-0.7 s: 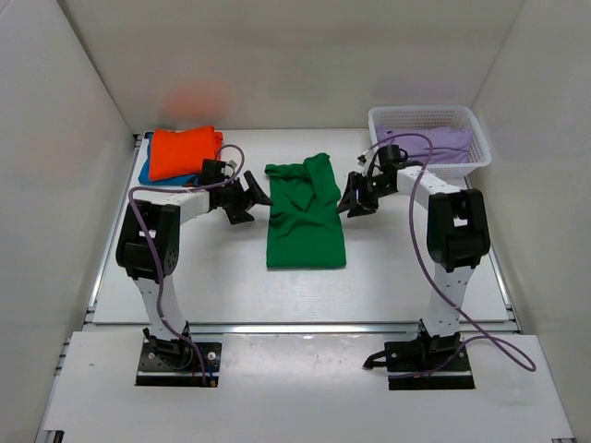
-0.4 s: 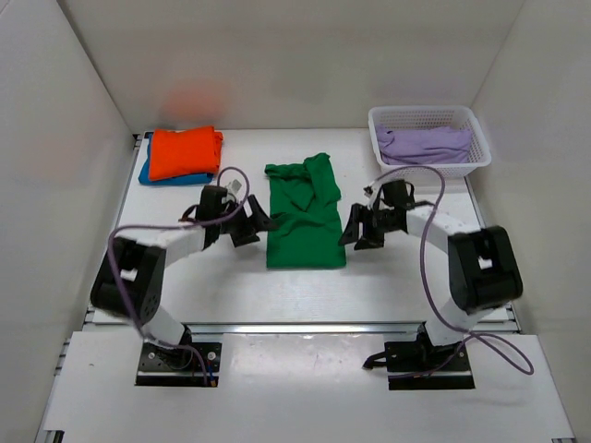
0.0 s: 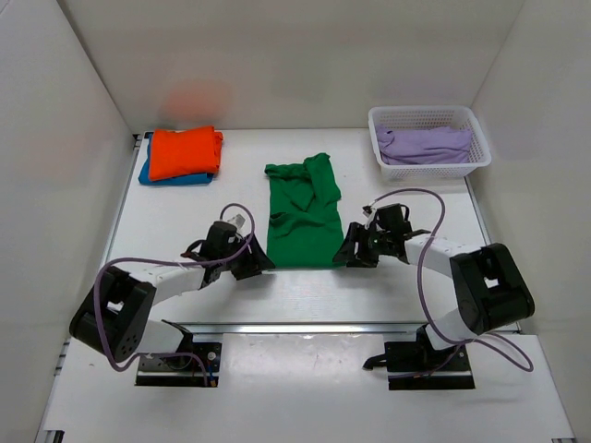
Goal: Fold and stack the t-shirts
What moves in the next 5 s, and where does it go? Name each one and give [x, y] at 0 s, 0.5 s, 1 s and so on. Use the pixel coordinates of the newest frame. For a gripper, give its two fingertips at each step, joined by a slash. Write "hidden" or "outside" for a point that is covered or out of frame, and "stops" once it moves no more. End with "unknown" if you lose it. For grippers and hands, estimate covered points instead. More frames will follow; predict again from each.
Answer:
green t-shirt: [305, 214] [305, 214] [299, 233] [298, 249] [296, 226] [293, 218] [292, 217] [295, 217] [299, 218] [287, 216] [254, 180]
robot's left gripper: [261, 271]/[274, 265] [271, 264]/[279, 260] [273, 236]/[273, 236] [267, 305]/[267, 305] [265, 207]/[265, 207] [251, 179]/[267, 168] [248, 194]/[271, 193] [246, 211]/[270, 214] [273, 217]/[274, 217] [258, 213]/[259, 213] [226, 154]/[227, 154]
robot's right gripper: [334, 259]/[348, 264] [331, 260]/[336, 262] [333, 240]/[336, 240] [335, 306]/[337, 307] [326, 208]/[328, 209] [327, 183]/[341, 187] [326, 206]/[341, 208] [328, 208]/[342, 211] [332, 202]/[345, 205] [338, 199]/[350, 202] [349, 211]/[360, 214]

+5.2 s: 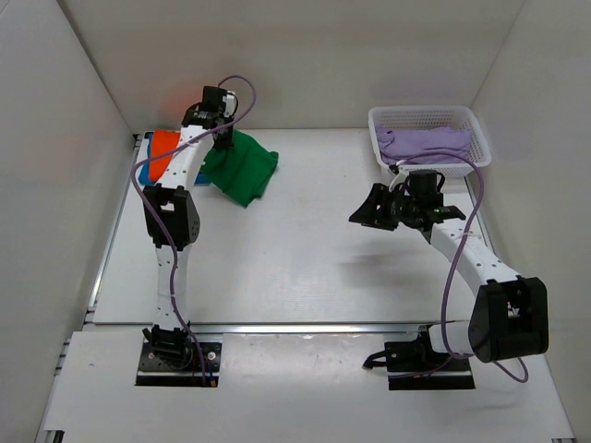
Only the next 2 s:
green t-shirt: [240, 166] [217, 152] [197, 141] [189, 149] [185, 153]
robot's left gripper: [224, 148]/[225, 148] [198, 135]/[199, 135] [169, 120]/[170, 120] [148, 142]/[171, 134] [212, 178]/[240, 176]
robot's right gripper: [350, 218]/[362, 222] [349, 224]/[360, 228] [344, 231]/[356, 235] [342, 233]/[353, 237] [361, 242]/[391, 245]

